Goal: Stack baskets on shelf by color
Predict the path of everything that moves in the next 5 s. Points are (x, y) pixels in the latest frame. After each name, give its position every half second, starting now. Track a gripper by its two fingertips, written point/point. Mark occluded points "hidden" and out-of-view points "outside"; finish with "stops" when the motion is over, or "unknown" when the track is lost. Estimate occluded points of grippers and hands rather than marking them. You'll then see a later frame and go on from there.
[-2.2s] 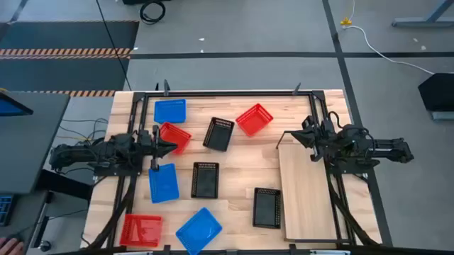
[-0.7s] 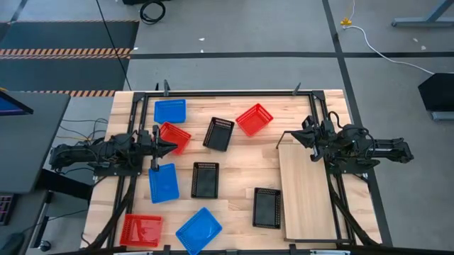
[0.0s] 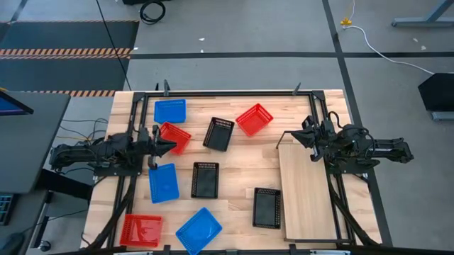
red plastic basket: (172, 138) (172, 138) (172, 138) (172, 138) (172, 138) (173, 139) (182, 136) (215, 128) (234, 141) (236, 146) (238, 144)
robot's left gripper: (177, 143)/(177, 144) (182, 122)/(182, 123) (211, 112)/(210, 113) (180, 120)/(183, 124) (175, 139)/(185, 146) (181, 145)/(191, 151) (190, 151)/(190, 151) (212, 144)/(212, 144) (221, 153)/(221, 153) stops
robot's right gripper: (291, 132)/(291, 132) (291, 132)/(291, 132) (306, 113)/(306, 112) (325, 104)/(325, 103) (299, 111)/(298, 111) (301, 110)/(296, 109) (310, 102)/(307, 98) (298, 109)/(301, 103) (260, 122)/(264, 117) (244, 135)/(249, 131) (246, 144)/(251, 141)

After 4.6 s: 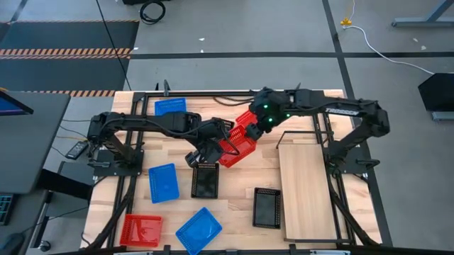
red plastic basket: (236, 147) (238, 144) (245, 145) (264, 145) (287, 147) (300, 150) stops
robot's left gripper: (220, 155)/(219, 156) (222, 153)/(221, 154) (225, 146)/(222, 152) (222, 125)/(221, 134) (231, 124)/(230, 131) (230, 127)/(230, 133) (230, 127)/(230, 133) (218, 133)/(218, 139) (212, 146)/(211, 154) (218, 145)/(216, 154) (209, 154)/(209, 155)
robot's right gripper: (245, 138)/(250, 134) (248, 144)/(253, 141) (255, 141)/(255, 141) (280, 145)/(280, 144) (311, 150)/(311, 150) (318, 157)/(318, 157) (316, 157)/(320, 157) (311, 155)/(319, 154) (292, 148)/(298, 145) (269, 150)/(273, 147) (268, 147)/(272, 144)

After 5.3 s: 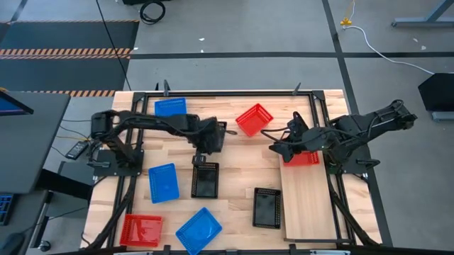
black plastic basket: (212, 135) (228, 149) (223, 158) (225, 157) (227, 155) (234, 158) (249, 169) (257, 171) (260, 171) (250, 158) (251, 142)
robot's left gripper: (211, 152)/(211, 152) (216, 165)/(216, 165) (207, 171)/(207, 171) (209, 169)/(208, 169) (210, 168)/(210, 168) (220, 156)/(217, 161) (225, 135)/(221, 144) (231, 144)/(228, 150) (234, 151)/(232, 154) (227, 159)/(226, 161) (223, 144)/(222, 145)
robot's right gripper: (269, 147)/(273, 144) (268, 135)/(272, 131) (247, 138)/(251, 135) (234, 148)/(239, 144) (235, 153)/(237, 150) (242, 154)/(242, 153) (265, 163)/(265, 163) (277, 174)/(277, 174) (284, 174)/(284, 174) (261, 147)/(261, 147) (267, 138)/(268, 138)

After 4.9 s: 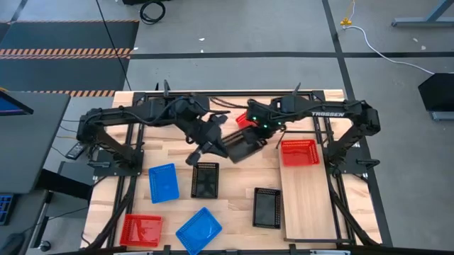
black plastic basket: (243, 145) (274, 149) (292, 176) (301, 180) (306, 185) (306, 188) (306, 188) (306, 188) (309, 188) (306, 186) (305, 183)
robot's left gripper: (227, 152)/(226, 154) (212, 111)/(212, 112) (215, 125)/(215, 126) (213, 139)/(213, 140) (215, 146)/(214, 147) (215, 151)/(215, 152) (214, 154)/(214, 155) (217, 151)/(217, 151) (216, 158)/(216, 158) stops
robot's right gripper: (257, 140)/(257, 140) (292, 140)/(292, 140) (313, 178)/(313, 178) (322, 176)/(322, 176) (325, 183)/(325, 183) (325, 182)/(328, 182) (320, 183)/(327, 181) (304, 182)/(310, 179) (297, 184)/(302, 182) (289, 180)/(294, 179) (287, 179)/(293, 178)

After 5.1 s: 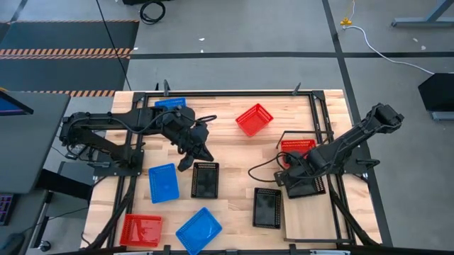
robot's left gripper: (212, 160)/(212, 161) (184, 166)/(184, 170) (160, 182)/(160, 187) (173, 207)/(174, 211) (187, 209)/(187, 213) (205, 199)/(204, 203) (202, 204)/(202, 208) (205, 199)/(204, 202) (205, 199)/(205, 202) (205, 199)/(204, 202) (195, 202)/(194, 205)
robot's right gripper: (286, 181)/(291, 180) (293, 173)/(298, 170) (294, 175)/(298, 171) (297, 171)/(300, 167) (316, 173)/(320, 170) (311, 178)/(316, 175) (320, 184)/(326, 183) (304, 192)/(310, 191) (292, 187)/(298, 186) (286, 181)/(291, 181) (287, 188)/(292, 187)

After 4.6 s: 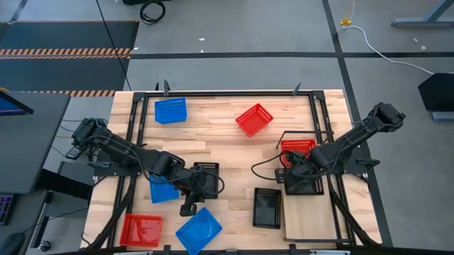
blue plastic basket: (164, 183) (164, 183) (164, 183) (164, 183) (164, 183) (174, 181) (188, 177) (203, 174) (211, 172) (214, 172) (219, 170)
robot's left gripper: (205, 199)/(204, 202) (188, 197)/(187, 200) (167, 196)/(167, 200) (162, 197)/(162, 204) (167, 195)/(166, 204) (170, 197)/(170, 198) (183, 198)/(183, 198) (194, 189)/(194, 189) (199, 187)/(198, 187) (199, 187)/(199, 187) (205, 177)/(202, 181)
robot's right gripper: (286, 181)/(292, 181) (285, 187)/(290, 186) (274, 174)/(278, 173) (273, 171)/(277, 170) (271, 169)/(275, 169) (272, 173)/(276, 172) (260, 160)/(263, 159) (242, 147)/(245, 146) (220, 158)/(225, 155) (221, 166)/(225, 163) (225, 165)/(225, 165)

